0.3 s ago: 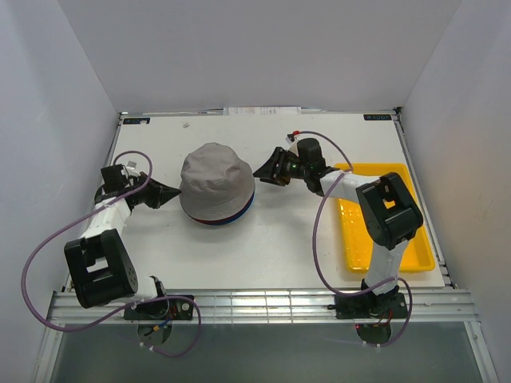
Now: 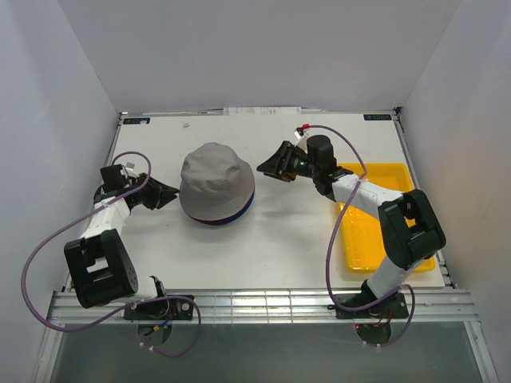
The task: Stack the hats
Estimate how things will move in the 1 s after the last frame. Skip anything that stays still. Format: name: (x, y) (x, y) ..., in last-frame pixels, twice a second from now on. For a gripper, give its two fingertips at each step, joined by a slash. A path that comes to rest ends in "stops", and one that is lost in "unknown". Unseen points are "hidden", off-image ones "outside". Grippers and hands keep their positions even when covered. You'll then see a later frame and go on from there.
robot's left gripper: (176, 195)/(178, 190) (161, 189)/(170, 174) (149, 161)/(163, 146)
robot's right gripper: (258, 168)/(264, 172) (269, 173)/(278, 177) (292, 170)/(311, 174)

